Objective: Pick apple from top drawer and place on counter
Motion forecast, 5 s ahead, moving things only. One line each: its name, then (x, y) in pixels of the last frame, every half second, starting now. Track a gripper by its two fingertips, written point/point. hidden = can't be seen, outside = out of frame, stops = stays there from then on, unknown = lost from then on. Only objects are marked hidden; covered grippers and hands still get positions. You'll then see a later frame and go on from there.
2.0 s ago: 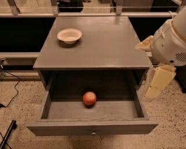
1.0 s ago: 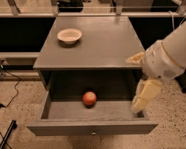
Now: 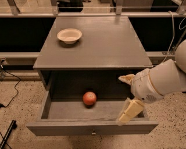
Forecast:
robot gripper: (119, 78)/(118, 124) (123, 81)/(113, 118) (124, 83)/(109, 114) (123, 79)/(107, 111) (116, 77)/(102, 109) (107, 75)/(95, 107) (102, 77)/(92, 108) (100, 78)/(90, 108) (98, 80)/(89, 110) (95, 82)/(87, 109) (92, 83)/(85, 107)

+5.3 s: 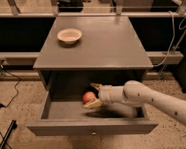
red apple: (90, 98) (90, 98) (89, 99) (91, 98) (95, 94) (102, 90) (114, 85) (121, 77) (125, 67) (123, 59) (118, 55)
robot gripper: (91, 84)/(84, 107) (89, 86)/(82, 107) (87, 88)/(82, 106) (88, 88)/(83, 104) (92, 86)/(87, 100) (99, 81)/(95, 96) (109, 76)/(106, 92) (116, 68)/(114, 84) (119, 58)/(117, 74) (119, 50)/(115, 65) (114, 46)/(109, 59)

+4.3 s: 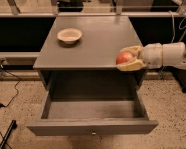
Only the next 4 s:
red apple: (125, 60) (119, 56) (114, 52) (109, 53) (107, 54) (106, 54) (105, 55) stops
robot gripper: (120, 52)/(117, 67) (116, 47)/(111, 61) (111, 43)/(104, 55) (107, 45)/(100, 56) (104, 46)/(98, 57) (104, 46)/(97, 57) (107, 43)/(97, 60) (110, 40)/(97, 64) (112, 38)/(99, 63)

